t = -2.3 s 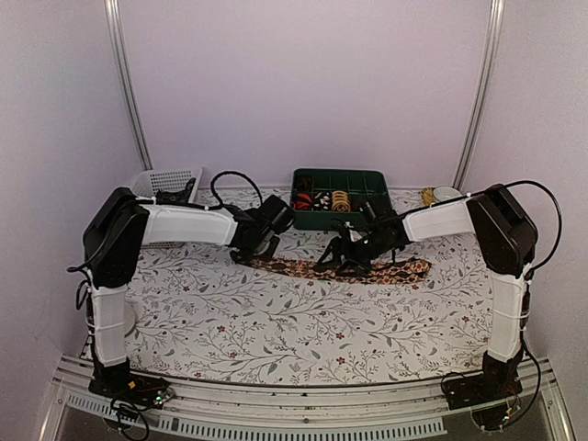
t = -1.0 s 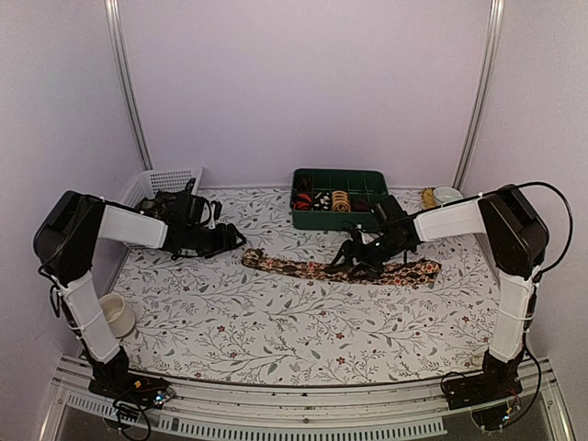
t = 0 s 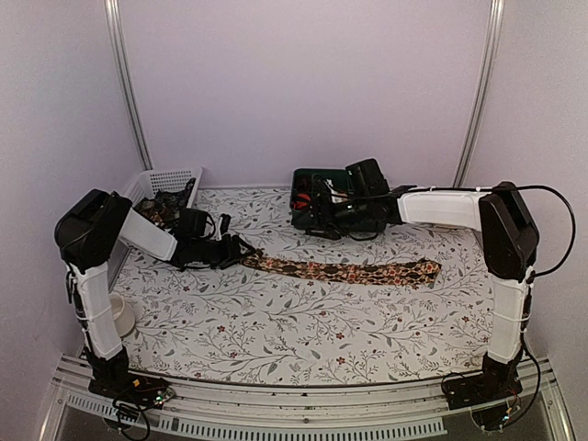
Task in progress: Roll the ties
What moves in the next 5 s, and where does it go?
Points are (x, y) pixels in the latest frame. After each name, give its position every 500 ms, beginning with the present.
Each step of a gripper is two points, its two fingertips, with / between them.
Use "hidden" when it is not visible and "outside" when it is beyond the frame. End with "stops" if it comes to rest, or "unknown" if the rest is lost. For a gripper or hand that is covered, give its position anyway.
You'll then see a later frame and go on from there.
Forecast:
patterned orange and black tie: (347, 273) (347, 273) (351, 274) (357, 276) (360, 278) stops
robot's left gripper: (243, 258)/(254, 251) (245, 258)/(255, 252) (251, 262)/(261, 257) (258, 273)/(271, 268) (262, 281)/(278, 275) (240, 262)/(266, 253) (218, 268)/(244, 258) (201, 265)/(226, 254) (198, 268)/(223, 257) (198, 274)/(223, 264) (202, 286)/(228, 276)
robot's right gripper: (292, 223)/(306, 233) (283, 222)/(295, 233) (283, 225)/(295, 236) (290, 249)/(302, 259) (292, 270)/(305, 280) (292, 274)/(306, 264) (261, 277)/(269, 248) (267, 290)/(272, 261) (270, 290)/(272, 274) (269, 290)/(270, 278) (267, 311)/(268, 298)

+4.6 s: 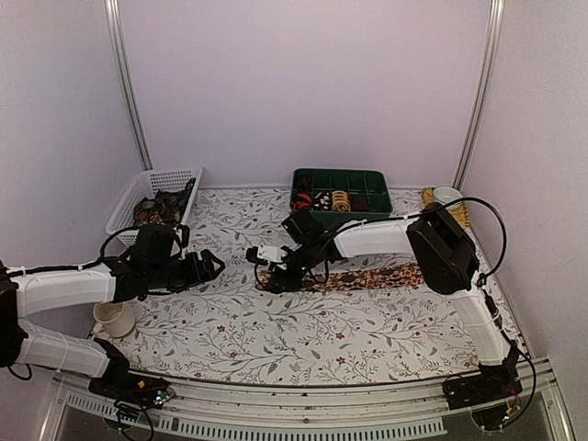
patterned orange and black tie: (359, 279) (361, 283) (363, 287) (364, 289) (364, 289) (366, 289) (368, 293) stops
robot's left gripper: (199, 276)/(224, 265) (207, 289)/(232, 279) (222, 304)/(248, 294) (245, 297)/(269, 287) (253, 299)/(275, 289) (254, 300)/(276, 290) (255, 299)/(276, 290) (259, 299)/(278, 290) (262, 303)/(275, 294) (266, 302)/(278, 294) (267, 302)/(278, 294)
robot's right gripper: (267, 291)/(269, 279) (268, 316)/(270, 302) (272, 325)/(276, 294) (287, 300)/(298, 275) (365, 240)/(383, 243) (392, 240)/(413, 250) (413, 261)/(435, 277) (366, 218)/(389, 228) (287, 260)/(297, 267) (273, 279)/(280, 287) (271, 288)/(279, 296)

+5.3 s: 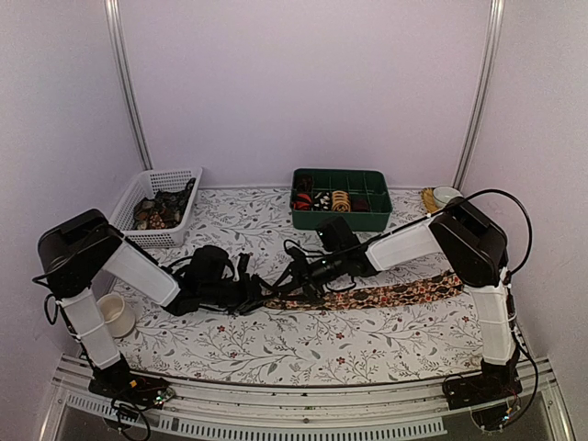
patterned orange and black tie: (369, 297) (369, 297) (370, 296) (366, 295) (357, 293) (359, 293) stops
robot's left gripper: (267, 302)/(278, 294) (271, 301)/(280, 294) (277, 299)/(279, 299) (264, 288)/(266, 288) (258, 282)/(260, 283) (265, 282)/(268, 283) (257, 278)/(260, 280) (257, 278)/(259, 280) (260, 279)/(266, 284) (265, 281)/(273, 287) (265, 279)/(280, 289)
robot's right gripper: (274, 288)/(282, 296) (278, 288)/(286, 296) (278, 288)/(288, 297) (296, 270)/(312, 279) (315, 276)/(334, 281) (317, 282)/(333, 288) (316, 283)/(333, 289) (313, 280)/(328, 289) (313, 276)/(328, 286) (316, 273)/(330, 283) (316, 271)/(330, 282)

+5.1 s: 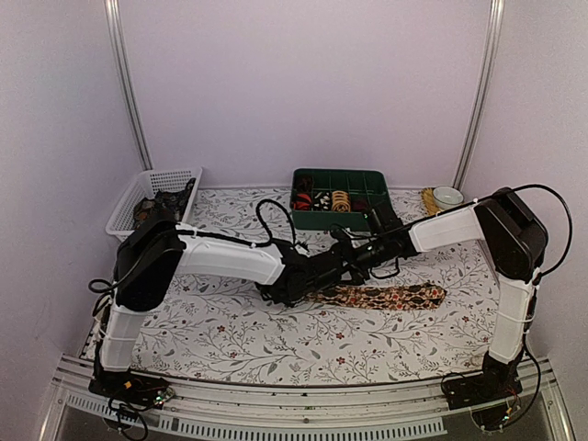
robot's left gripper: (265, 276)/(282, 287) (264, 258)/(291, 269) (239, 272)/(260, 269) (248, 275)/(263, 269) (247, 274)/(260, 267) (251, 281)/(263, 273) (258, 284)/(269, 276) (265, 286)/(273, 280) (269, 283)/(270, 282) (259, 268)/(261, 267) (263, 266)/(265, 267)
robot's right gripper: (316, 270)/(330, 281) (313, 261)/(327, 272) (282, 241)/(292, 251) (265, 252)/(274, 263) (265, 265)/(275, 277) (268, 273)/(278, 284) (268, 274)/(279, 284) (268, 274)/(279, 284) (269, 274)/(280, 284) (301, 268)/(314, 280) (317, 277)/(331, 287)

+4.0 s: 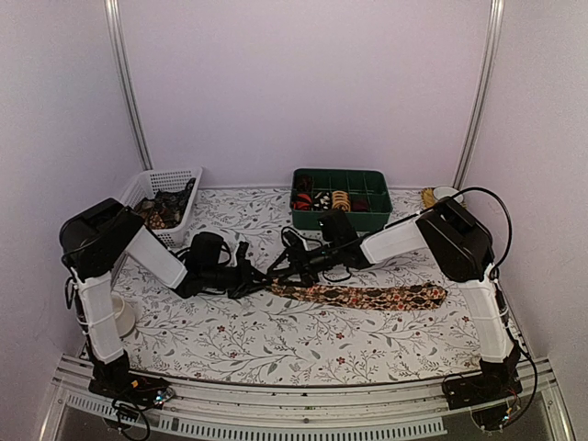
robot's left gripper: (269, 283)/(270, 282) (259, 267)/(261, 267) (263, 266)/(265, 266) (270, 269)/(272, 270) (272, 270)/(275, 271) (277, 271)/(282, 274) (281, 275)/(291, 283) (285, 269)/(299, 279) (274, 252)/(296, 261) (243, 264)/(272, 261) (254, 268)/(272, 258)
robot's right gripper: (270, 273)/(280, 284) (303, 268)/(317, 279) (317, 277)/(331, 287) (316, 276)/(330, 288) (315, 273)/(328, 286) (317, 268)/(329, 282) (319, 261)/(329, 277) (319, 261)/(330, 276) (315, 254)/(325, 269) (283, 248)/(293, 261) (277, 256)/(288, 268)

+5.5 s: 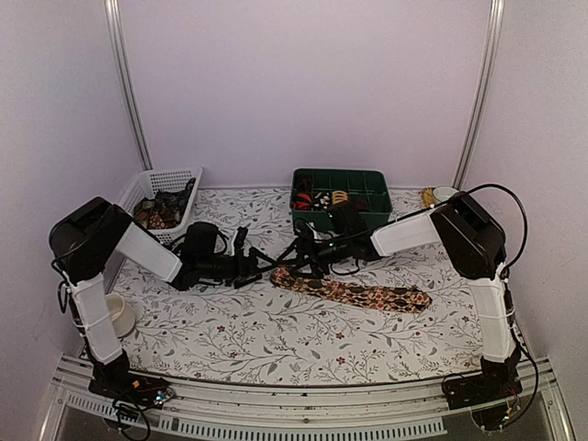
patterned orange and black tie: (351, 293) (351, 293) (351, 293) (351, 293) (347, 293) (343, 292) (337, 289) (343, 291) (347, 293) stops
robot's left gripper: (261, 275)/(276, 265) (269, 275)/(281, 264) (277, 278)/(286, 268) (279, 280)/(285, 274) (280, 280)/(282, 278) (270, 273)/(273, 273) (267, 268)/(271, 269) (277, 268)/(280, 271) (283, 272)/(289, 278) (288, 274)/(300, 286) (292, 270)/(311, 285)
robot's right gripper: (278, 263)/(290, 274) (279, 265)/(291, 275) (280, 266)/(291, 276) (280, 267)/(292, 276) (280, 267)/(292, 276) (297, 271)/(311, 281) (316, 276)/(330, 287) (318, 271)/(331, 285) (320, 265)/(330, 280) stops

